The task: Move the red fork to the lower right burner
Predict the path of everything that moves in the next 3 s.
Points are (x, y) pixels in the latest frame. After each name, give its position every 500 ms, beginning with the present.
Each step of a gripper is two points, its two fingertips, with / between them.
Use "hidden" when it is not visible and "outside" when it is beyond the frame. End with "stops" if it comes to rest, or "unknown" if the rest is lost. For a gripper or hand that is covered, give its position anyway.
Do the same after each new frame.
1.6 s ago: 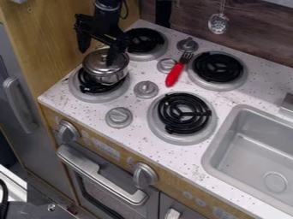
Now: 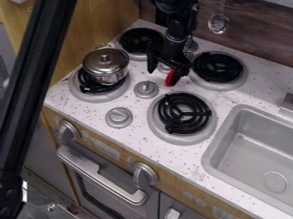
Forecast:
red-handled fork: (179, 69) (179, 69) (176, 69) (174, 71) (169, 87) (168, 102) (174, 112)
black robot gripper: (150, 73)/(173, 85) (158, 75)/(180, 85) (160, 76)/(177, 84) (160, 79)/(172, 86) (156, 95)/(169, 102) (154, 109)/(168, 117) (159, 117)/(177, 127)

